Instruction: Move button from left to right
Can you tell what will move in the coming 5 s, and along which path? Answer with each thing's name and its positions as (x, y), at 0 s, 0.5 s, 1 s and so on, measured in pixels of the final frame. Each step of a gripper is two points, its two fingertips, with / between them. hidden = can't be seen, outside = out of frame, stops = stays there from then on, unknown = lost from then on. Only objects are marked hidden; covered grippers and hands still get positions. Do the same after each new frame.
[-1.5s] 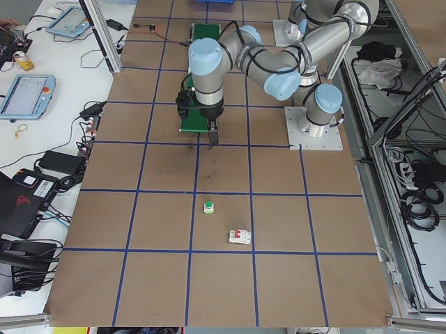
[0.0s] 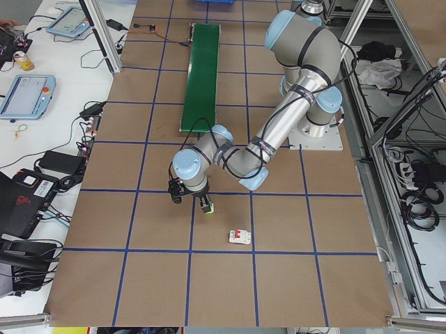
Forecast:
green push button: (208, 207) (208, 207) (208, 207) (208, 207) (205, 197) (195, 160) (185, 122) (187, 116) (193, 118) (196, 114) (197, 106)
right gripper: (208, 212)/(208, 199) (208, 217)/(208, 202) (208, 222)/(208, 205) (208, 219)/(208, 206) (205, 205)/(205, 197) (194, 166)/(195, 159) (183, 126)/(184, 121) (186, 120)/(187, 115) (192, 122)/(193, 117) (199, 117)/(200, 111) (206, 105)/(206, 99)

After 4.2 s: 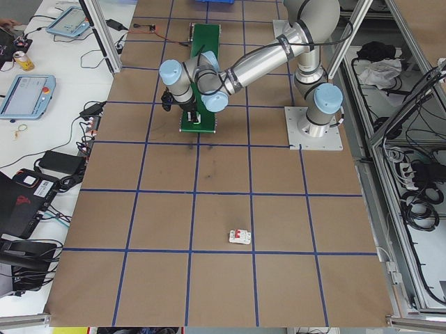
green push button: (196, 118) (197, 110) (197, 102) (198, 94) (199, 86) (200, 78) (201, 71) (201, 65) (202, 59) hidden hidden
right gripper: (195, 123)/(196, 118) (202, 111)/(202, 106) (209, 100)/(209, 94) (215, 91)/(214, 86) (215, 91)/(214, 86) (215, 91)/(215, 86) (214, 90)/(214, 84) (213, 88)/(213, 83) stops

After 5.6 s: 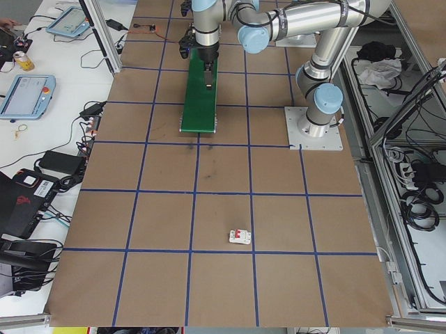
right gripper: (209, 89)/(209, 83) (211, 90)/(211, 84) (214, 91)/(214, 85) (216, 90)/(216, 84) (217, 85)/(217, 80) (217, 78)/(217, 73) (217, 75)/(217, 69) (216, 71)/(216, 65) (219, 64)/(219, 59) (221, 58)/(221, 53) (224, 49)/(224, 45)

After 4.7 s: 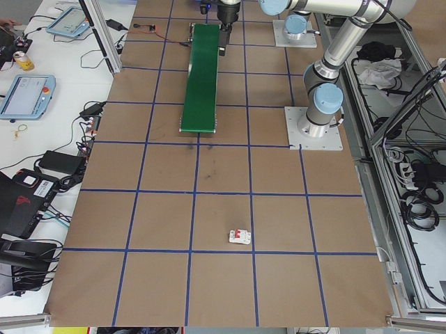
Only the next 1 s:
right gripper: (222, 56)/(222, 51) (226, 45)/(226, 40) (230, 34)/(230, 29)

